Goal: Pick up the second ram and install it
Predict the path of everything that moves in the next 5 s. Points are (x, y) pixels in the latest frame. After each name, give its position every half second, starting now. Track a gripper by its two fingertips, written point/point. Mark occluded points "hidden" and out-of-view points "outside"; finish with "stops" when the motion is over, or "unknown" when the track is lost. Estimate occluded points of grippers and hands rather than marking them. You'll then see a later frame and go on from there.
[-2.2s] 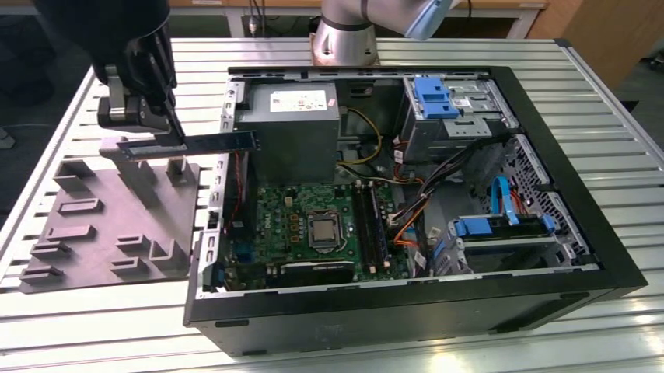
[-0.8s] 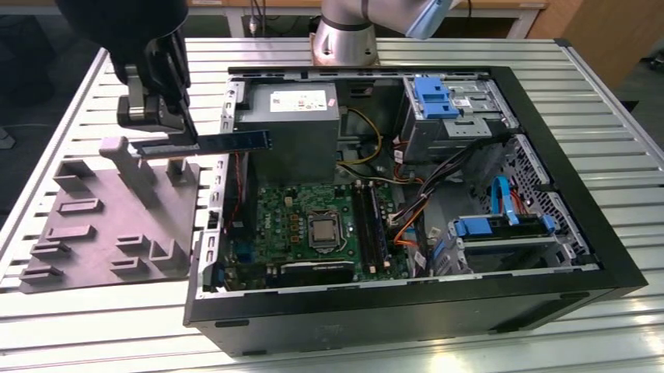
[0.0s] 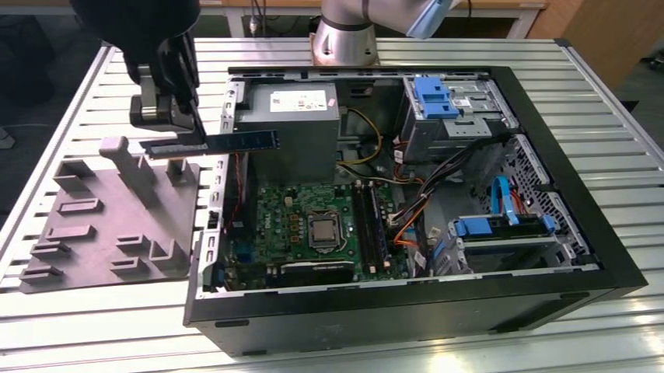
blue RAM stick: (211, 144) (219, 144) (227, 144) (236, 143) (246, 143) (255, 142) (263, 142) (274, 142) (284, 143) (294, 143) (300, 143)
gripper: (192, 138)/(192, 139) (200, 137)/(200, 138) (208, 137)/(208, 138) (218, 137)/(218, 138) (228, 136)/(228, 137) (238, 135)/(238, 137) (248, 135)/(248, 136) (258, 135)/(258, 136) (268, 135)/(268, 136) (278, 136)/(278, 137) (287, 136)/(287, 138)

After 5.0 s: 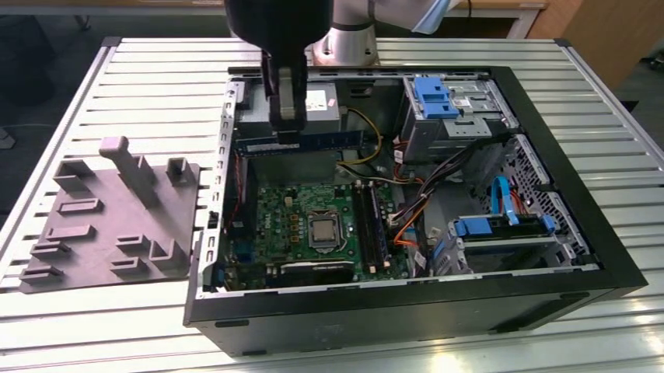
blue RAM stick: (300, 143) (307, 145) (313, 147) (319, 149) (323, 151) (327, 153) (331, 155) (334, 157) (336, 159) stops
gripper: (287, 136)/(287, 138) (295, 138)/(295, 139) (301, 140)/(301, 141) (306, 142)/(306, 143) (311, 144)/(311, 145) (316, 146)/(316, 147) (319, 148)/(319, 149) (322, 151)/(322, 152) (324, 153)/(324, 154) stops

